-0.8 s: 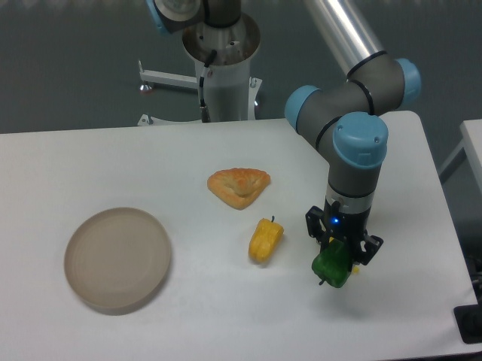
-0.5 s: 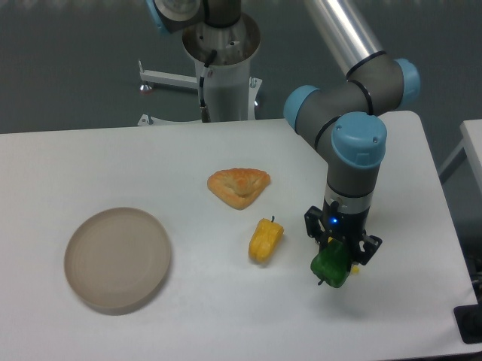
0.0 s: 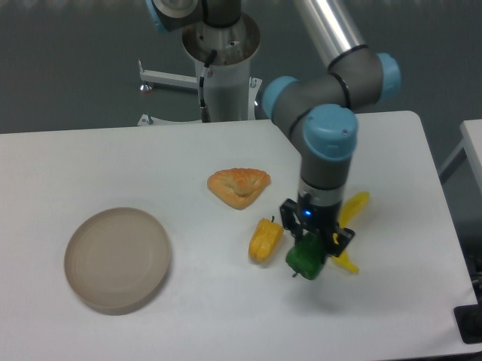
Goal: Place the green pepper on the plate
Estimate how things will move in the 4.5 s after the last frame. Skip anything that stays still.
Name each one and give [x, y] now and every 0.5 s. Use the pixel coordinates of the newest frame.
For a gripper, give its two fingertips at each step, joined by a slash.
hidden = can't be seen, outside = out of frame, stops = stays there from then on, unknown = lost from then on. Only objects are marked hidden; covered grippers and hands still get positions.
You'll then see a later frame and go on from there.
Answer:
green pepper: [307, 256] [241, 241] [179, 235] [132, 246] [112, 256] [106, 256] stops
gripper: [322, 258]/[307, 249] [254, 238]/[239, 231] [189, 229]/[174, 224] [138, 243]/[122, 239] [124, 254]/[109, 248] [114, 255]/[101, 247] [116, 255]/[101, 247] [122, 257]/[94, 242] [127, 256]/[91, 236] [185, 254]/[146, 237]

